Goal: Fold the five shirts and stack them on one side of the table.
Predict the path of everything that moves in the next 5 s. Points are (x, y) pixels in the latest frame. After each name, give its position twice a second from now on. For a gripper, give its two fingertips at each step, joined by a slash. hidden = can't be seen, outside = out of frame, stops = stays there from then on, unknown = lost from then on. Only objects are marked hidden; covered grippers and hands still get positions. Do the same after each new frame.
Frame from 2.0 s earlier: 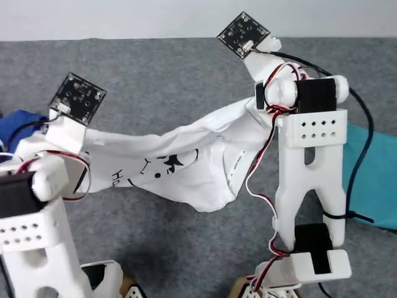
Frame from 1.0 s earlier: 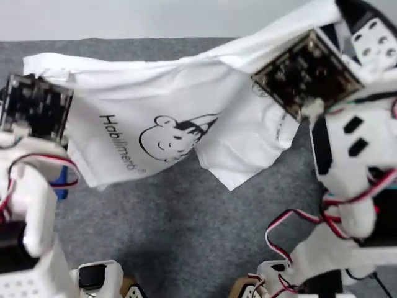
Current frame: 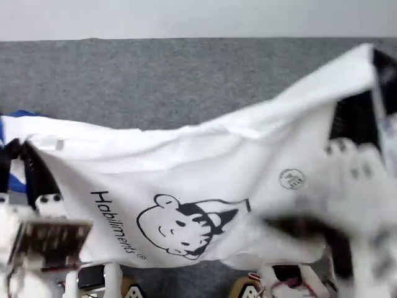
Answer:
white T-shirt with cartoon print: (195, 177) (192, 167) (190, 151) (190, 155) (191, 174) (193, 181) stops
left gripper: (16, 140)/(26, 142) (57, 115)/(63, 117) (85, 83)/(89, 85) (94, 100)/(98, 103) (101, 153)/(105, 155) (103, 183)/(106, 184) (101, 178)/(105, 181) (120, 179)/(125, 181) (99, 189)/(103, 193) (98, 183)/(105, 191) (87, 175)/(95, 184)
right gripper: (369, 57)/(377, 50) (305, 50)/(311, 45) (271, 39)/(276, 35) (267, 62)/(271, 59) (269, 114)/(272, 111) (261, 160)/(264, 156) (252, 197)/(255, 194) (252, 209)/(255, 205) (252, 209)/(255, 205) (252, 218)/(258, 207) (254, 210)/(261, 200)

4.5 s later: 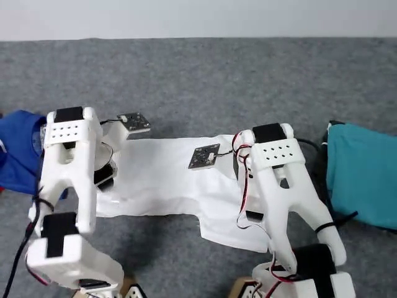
left gripper: (98, 183)/(105, 191) (87, 175)/(95, 184) (76, 167)/(85, 176) (65, 160)/(75, 169) (92, 148)/(106, 154) (99, 152)/(107, 155) (122, 163)/(129, 168) (151, 174)/(158, 182) (179, 186)/(187, 197) (219, 222)/(221, 236) (237, 237)/(235, 253)
right gripper: (252, 218)/(258, 207) (254, 210)/(261, 200) (256, 202)/(265, 193) (258, 194)/(268, 186) (240, 152)/(251, 146) (251, 143)/(257, 139) (274, 141)/(281, 140) (298, 140)/(307, 139) (321, 138)/(334, 139) (335, 160)/(347, 162) (338, 176)/(351, 178)

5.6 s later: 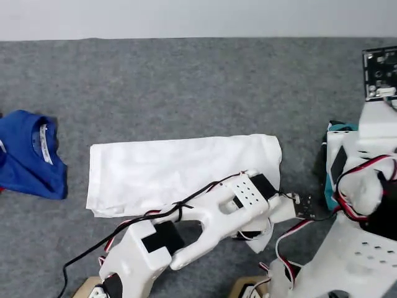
white T-shirt with cartoon print: (192, 183) (189, 178) (186, 175) stops
left gripper: (239, 235)/(239, 240) (246, 210)/(246, 215) (228, 187)/(230, 191) (214, 168)/(218, 174) (208, 168)/(216, 179) (197, 168)/(205, 179) (200, 165)/(208, 175) (200, 183)/(206, 192) (197, 196)/(201, 203) (196, 188)/(201, 195) (85, 155)/(95, 158)
right gripper: (337, 178)/(350, 180) (337, 178)/(350, 180) (336, 178)/(349, 180) (334, 178)/(347, 179) (334, 178)/(347, 179) (334, 178)/(347, 179) (334, 178)/(347, 179) (334, 178)/(347, 179) (334, 178)/(347, 179) (334, 178)/(347, 179) (279, 178)/(291, 176)

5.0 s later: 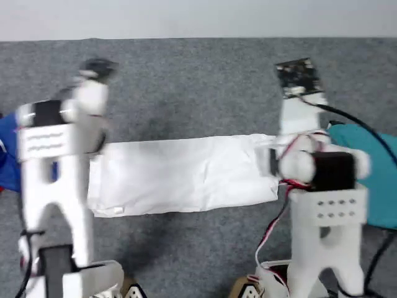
white T-shirt with cartoon print: (184, 175) (184, 175) (184, 175) (184, 175) (184, 173) (161, 171) (170, 170) (192, 167) (199, 166) stops
left gripper: (85, 155)/(95, 158) (51, 171)/(69, 173) (70, 183)/(93, 184) (85, 186)/(111, 187) (97, 180)/(106, 182) (74, 171)/(79, 172) (104, 159)/(109, 160) (168, 158)/(173, 161) (206, 159)/(210, 162) (227, 161)/(231, 164) (226, 154)/(234, 161)
right gripper: (279, 178)/(291, 176) (215, 167)/(226, 163) (227, 154)/(238, 151) (234, 151)/(245, 148) (241, 151)/(252, 148) (271, 149)/(282, 149) (300, 158)/(312, 160) (341, 172)/(352, 176) (350, 178)/(362, 183) stops

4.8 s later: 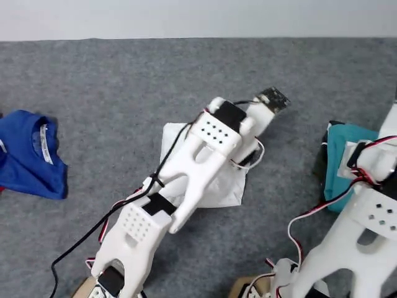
left gripper: (234, 164)/(239, 168) (212, 140)/(226, 151) (111, 148)/(127, 154) (33, 160)/(50, 161) (7, 171)/(25, 170) (9, 171)/(26, 170) (12, 175)/(29, 174) (13, 176)/(30, 174) (23, 174)/(40, 173) (35, 171)/(52, 171) (44, 171)/(60, 171)
right gripper: (349, 180)/(360, 185) (349, 179)/(360, 184) (271, 186)/(283, 183) (201, 195)/(214, 185) (164, 199)/(176, 189) (157, 181)/(168, 172) (151, 153)/(161, 145) (162, 141)/(172, 135) (192, 137)/(208, 133) (211, 150)/(235, 151) (223, 162)/(252, 167)

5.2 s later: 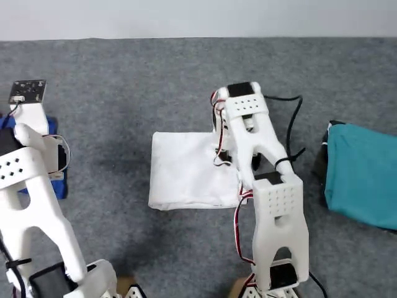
white T-shirt with cartoon print: (199, 170) (200, 169) (215, 147) (215, 142) (215, 138) (215, 138) (215, 137) (218, 136) (237, 133) (286, 127) (342, 133)
right gripper: (226, 164)/(255, 169) (227, 166)/(239, 168) (242, 122)/(248, 123) (239, 115)/(251, 115) (232, 112)/(251, 115) (210, 131)/(246, 145) (208, 149)/(247, 164) (215, 149)/(232, 151) (245, 140)/(252, 141) (289, 129)/(295, 131) (346, 140)/(352, 142)

